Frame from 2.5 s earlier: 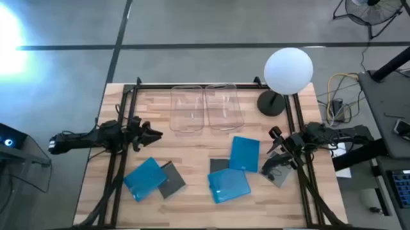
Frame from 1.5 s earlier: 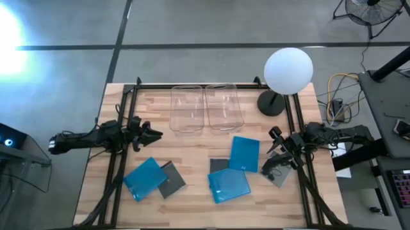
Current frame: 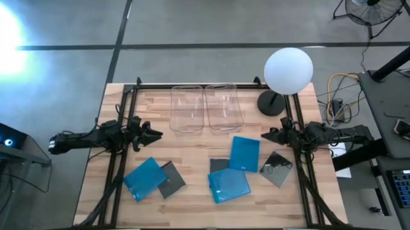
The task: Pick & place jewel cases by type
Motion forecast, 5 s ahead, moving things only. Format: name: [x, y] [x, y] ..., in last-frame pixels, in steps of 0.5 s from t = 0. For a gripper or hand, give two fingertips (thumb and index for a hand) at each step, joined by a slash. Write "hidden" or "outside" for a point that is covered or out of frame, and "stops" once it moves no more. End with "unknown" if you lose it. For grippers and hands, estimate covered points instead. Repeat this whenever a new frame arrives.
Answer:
blue jewel case: [245, 154] [245, 154] [245, 154] [244, 154] [244, 154] [243, 154] [243, 154] [240, 152] [233, 149] [231, 149] [234, 145]
robot's left gripper: [163, 135]/[162, 138] [163, 130]/[162, 131] [163, 128]/[162, 128] [159, 123]/[158, 124] [184, 138]/[185, 141] [202, 139]/[204, 143] [218, 148]/[220, 152] [226, 156]/[227, 159] [226, 153]/[227, 157] [227, 152]/[228, 156] [219, 139]/[221, 143]
robot's right gripper: [263, 136]/[261, 135] [255, 143]/[255, 145] [263, 156]/[267, 158] [256, 152]/[262, 156] [253, 153]/[260, 157] [248, 153]/[254, 157] [247, 153]/[253, 156] [245, 151]/[250, 153] [241, 151]/[242, 151] [240, 150]/[240, 150] [246, 149]/[246, 149]

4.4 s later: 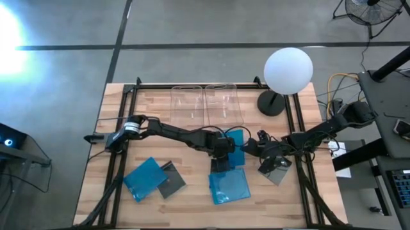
blue jewel case: [230, 148] [235, 153] [232, 113] [223, 112] stops
robot's left gripper: [226, 152]/[228, 156] [222, 143]/[223, 147] [204, 121]/[207, 125] [187, 115]/[190, 118] [178, 118]/[181, 121] [177, 118]/[181, 121] [181, 130]/[183, 133] [178, 142]/[180, 145] [172, 150]/[174, 153] [166, 154]/[168, 158] [167, 152]/[169, 156]
robot's right gripper: [240, 149]/[240, 149] [245, 152]/[245, 152] [242, 115]/[242, 115] [227, 109]/[228, 109] [232, 108]/[240, 105] [242, 131]/[248, 124] [243, 161]/[248, 155] [245, 167]/[250, 161] [239, 164]/[246, 160] [253, 166]/[260, 161] [284, 176]/[289, 168]

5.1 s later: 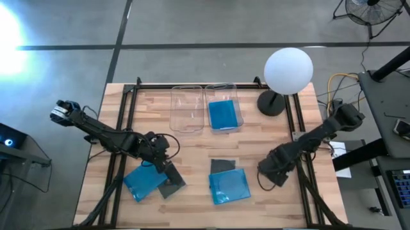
black jewel case: [275, 167] [277, 165] [272, 160] [245, 144] [243, 144] [243, 144] [240, 144] [233, 145] [227, 145] stops
robot's left gripper: [167, 152]/[169, 156] [167, 151]/[169, 155] [168, 152]/[170, 155] [172, 150]/[174, 153] [183, 143]/[186, 145] [199, 148]/[202, 150] [211, 150]/[214, 152] [202, 145]/[205, 148] [209, 143]/[212, 146] [207, 146]/[210, 148] [210, 151]/[213, 153]
robot's right gripper: [286, 177]/[292, 169] [286, 185]/[291, 177] [282, 182]/[286, 174] [260, 169]/[263, 161] [258, 153]/[266, 152] [257, 148]/[264, 147] [247, 148]/[254, 148] [244, 149]/[249, 150] [237, 149]/[243, 150] [235, 150]/[241, 151] [237, 153]/[243, 153]

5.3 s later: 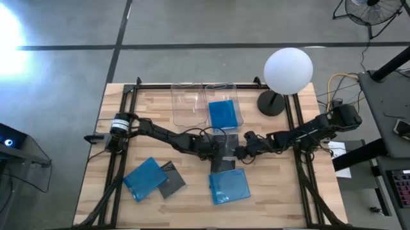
black jewel case: [225, 146] [222, 151] [219, 151] [217, 151] [216, 151] [215, 150] [216, 150] [218, 150] [218, 150] [217, 150] [213, 149]
human hand: outside outside outside outside outside outside outside outside [125, 50]/[129, 53] [64, 113]/[69, 116] outside
robot's left gripper: [213, 154]/[216, 155] [206, 156]/[209, 158] [201, 149]/[205, 151] [198, 151]/[201, 152] [198, 153]/[201, 155] [202, 157]/[205, 158] [205, 157]/[208, 158] [206, 149]/[209, 150] [201, 152]/[205, 153] [206, 156]/[209, 158] [206, 158]/[209, 159]
robot's right gripper: [234, 157]/[239, 155] [230, 152]/[234, 149] [236, 153]/[242, 152] [229, 158]/[235, 157] [223, 158]/[230, 158] [223, 160]/[229, 159] [226, 162]/[232, 159] [230, 163]/[236, 159] [229, 156]/[236, 154] [227, 161]/[232, 158] [222, 154]/[226, 149]

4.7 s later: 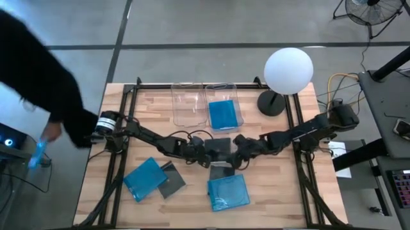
black jewel case: [217, 149] [211, 148] [205, 149] [202, 152] [204, 153] [206, 152] [207, 152] [208, 150] [212, 149] [218, 148] [220, 148]
robot's left gripper: [205, 157]/[208, 159] [206, 158]/[209, 160] [206, 160]/[209, 161] [204, 165]/[207, 167] [203, 162]/[206, 164] [205, 160]/[208, 161] [205, 158]/[208, 160] [206, 155]/[209, 157] stops
robot's right gripper: [225, 160]/[230, 156] [218, 154]/[222, 150] [210, 159]/[212, 154] [202, 159]/[203, 156] [215, 150]/[218, 148] [218, 154]/[222, 152] [212, 152]/[216, 150] [212, 155]/[217, 152] [213, 156]/[218, 153] [215, 155]/[221, 152] [218, 153]/[224, 152]

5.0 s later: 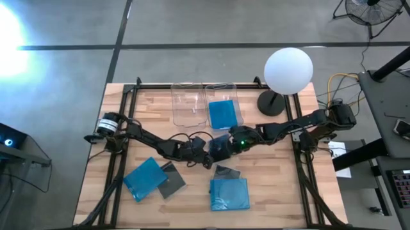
black jewel case: [220, 148] [220, 149] [220, 149] [220, 141] [221, 134] [204, 122] [186, 110] [187, 114] [190, 118] stops
robot's left gripper: [209, 153]/[212, 155] [208, 153]/[211, 155] [208, 153]/[211, 155] [208, 156]/[211, 158] [196, 142]/[198, 144] [174, 118]/[176, 120] [169, 114]/[171, 116] [168, 114]/[171, 117] [168, 114]/[170, 117] [175, 129]/[177, 132] [186, 154]/[188, 157]
robot's right gripper: [218, 153]/[224, 152] [220, 156]/[223, 156] [221, 155]/[222, 155] [222, 155]/[222, 155] [224, 139]/[224, 139] [198, 114]/[198, 114] [185, 112]/[186, 112] [188, 114]/[192, 115] [199, 122]/[206, 121] [232, 136]/[236, 129] [255, 171]/[257, 163]

